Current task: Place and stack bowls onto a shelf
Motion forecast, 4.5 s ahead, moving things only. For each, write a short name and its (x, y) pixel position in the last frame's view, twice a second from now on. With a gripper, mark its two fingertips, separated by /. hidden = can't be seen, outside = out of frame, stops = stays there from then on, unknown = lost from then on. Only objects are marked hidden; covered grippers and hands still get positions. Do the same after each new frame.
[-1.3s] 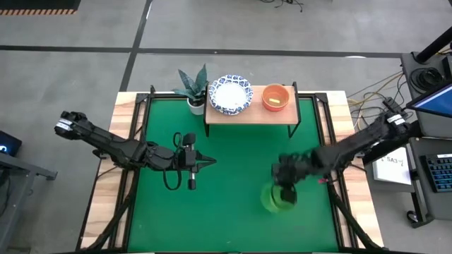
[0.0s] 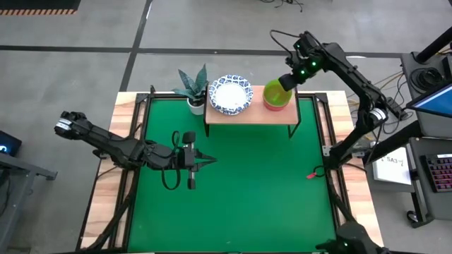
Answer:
robot's left gripper: (217, 159)/(217, 159) (208, 158)/(208, 158) (184, 148)/(184, 148) (170, 143)/(170, 143) (169, 158)/(169, 158) (176, 163)/(176, 163) stops
robot's right gripper: (284, 86)/(285, 85) (285, 86)/(288, 83) (283, 127)/(282, 122) (287, 143)/(286, 139) (290, 156)/(288, 152) stops

